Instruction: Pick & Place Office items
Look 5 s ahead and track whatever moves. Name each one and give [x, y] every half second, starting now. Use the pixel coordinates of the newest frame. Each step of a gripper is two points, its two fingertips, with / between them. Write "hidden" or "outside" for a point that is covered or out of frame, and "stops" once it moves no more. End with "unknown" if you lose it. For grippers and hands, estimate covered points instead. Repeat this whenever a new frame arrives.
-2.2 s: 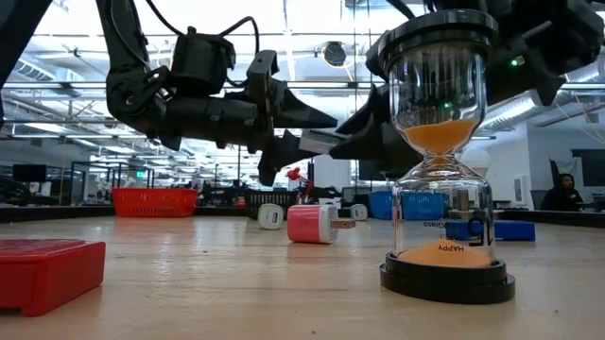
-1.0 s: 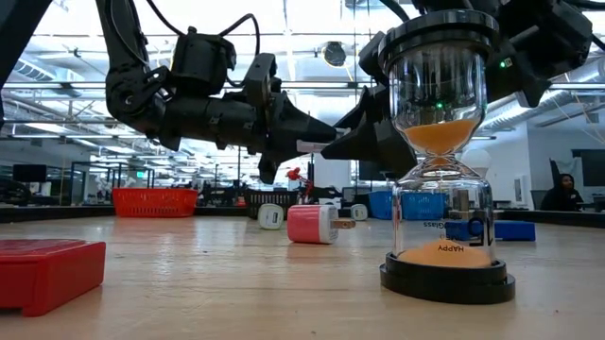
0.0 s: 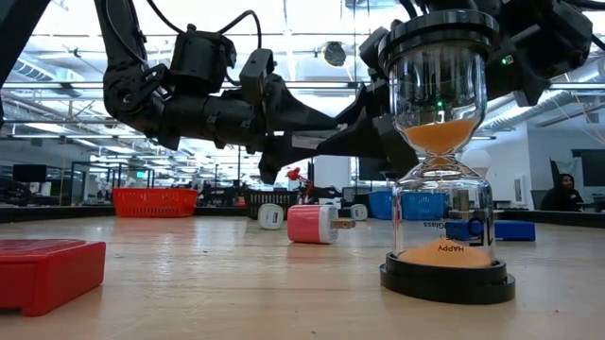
small grey flat box: [318, 137] [313, 130] [233, 148] [164, 165] [148, 176] [152, 175] [153, 177] hidden hidden hidden hidden
robot's left gripper: [334, 145]/[335, 125] [325, 132]/[325, 127] [234, 131]/[237, 129] [169, 163]/[173, 162] [155, 182]/[160, 182] [158, 172]/[163, 171] [165, 180]/[170, 180] [167, 185]/[173, 186] [162, 176]/[177, 179] [186, 158]/[187, 159] [209, 146]/[209, 146]
robot's right gripper: [318, 159]/[322, 146] [333, 150]/[342, 129] [364, 134]/[372, 119] [365, 128]/[366, 126] [366, 127]/[366, 127] [365, 128]/[366, 126] [364, 127]/[365, 126] [362, 128]/[362, 127] [362, 128]/[362, 127] [362, 128]/[362, 127] [357, 151]/[358, 151]

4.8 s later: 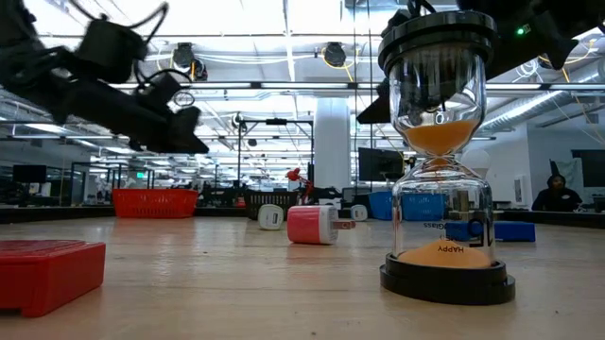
white USB charger: [358, 212] [358, 212] [358, 212] [358, 212] [358, 212] [358, 212] [358, 212] [350, 196] [314, 167] [296, 184] [291, 186]
robot's right gripper: [361, 130]/[362, 130] [366, 176]/[367, 177] [348, 185]/[355, 186] [341, 197]/[368, 198] [344, 215]/[373, 215] [345, 223]/[369, 223] [346, 225]/[364, 224] [344, 210]/[356, 208] [303, 173]/[315, 174] [288, 192]/[300, 192] [282, 193]/[295, 193]

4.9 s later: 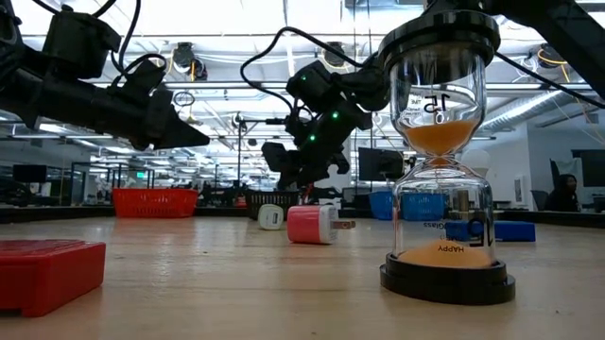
red flat box: [40, 275] [40, 275] [40, 275] [40, 275] [40, 275] [40, 275] [40, 275] [40, 275] [24, 281] [8, 283] [5, 276]
robot's left gripper: [209, 141]/[211, 140] [209, 141]/[211, 140] [209, 142]/[211, 141] [210, 139]/[211, 138] [222, 128]/[222, 128] [226, 141]/[226, 141] [219, 114]/[219, 114] [179, 132]/[171, 130] [137, 186]/[82, 187] [92, 207]/outside [15, 247]/outside
robot's right gripper: [283, 193]/[295, 193] [280, 189]/[294, 189] [309, 161]/[309, 161] [382, 144]/[382, 144] [395, 136]/[395, 136] stops

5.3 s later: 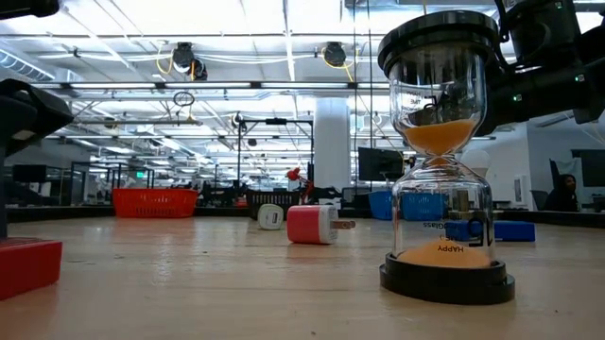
red flat box: [11, 268] [113, 178] [130, 207] [130, 212] [130, 217] [141, 184] [144, 171] [141, 178] hidden hidden hidden
robot's left gripper: outside [112, 177]/[119, 185] [126, 208]/[139, 211] [130, 205]/[149, 209] [121, 215]/[139, 219] [124, 207]/[135, 212] [151, 155]/[165, 156] [136, 177]/[151, 178] [133, 193]/[148, 196] [137, 176]/[156, 181] [204, 153]/[205, 153]

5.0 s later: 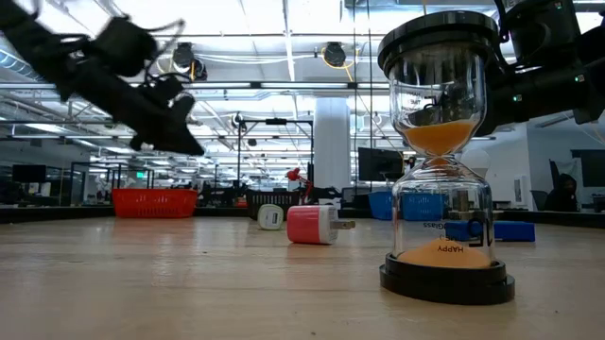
robot's left gripper: [204, 153]/[205, 153] [203, 135]/[203, 135] [210, 126]/[210, 126] [248, 126]/[248, 126] [243, 138]/[243, 137] [242, 141]/[242, 141] [242, 142]/[242, 142] [242, 143]/[242, 142] [240, 150]/[240, 150] stops
robot's right gripper: [397, 137]/[397, 137] [397, 136]/[397, 137] [391, 121]/[391, 121] [390, 101]/[390, 101] [383, 117]/[383, 122] [446, 96]/[440, 111] [475, 82]/[469, 90] outside/[440, 70] outside/[384, 52] [475, 19]/[373, 101] [431, 67]/[363, 123]

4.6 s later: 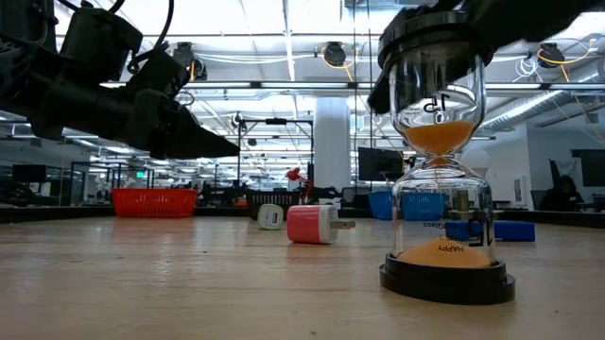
hourglass with orange sand: [441, 159] [430, 160] [420, 148] [407, 121] [441, 188] [440, 193] [441, 194] [440, 194] [439, 194] [438, 195] [421, 162]
robot's right gripper: [458, 52]/[368, 119] [429, 71]/[365, 121] [422, 57]/[367, 105] [394, 108]/[401, 113] [424, 178]/[439, 178] [423, 181]/[443, 182] [427, 151]/[449, 156] [427, 189]/[455, 188] [430, 190]/[449, 189] [430, 193]/[445, 193] [414, 151]/[430, 152]

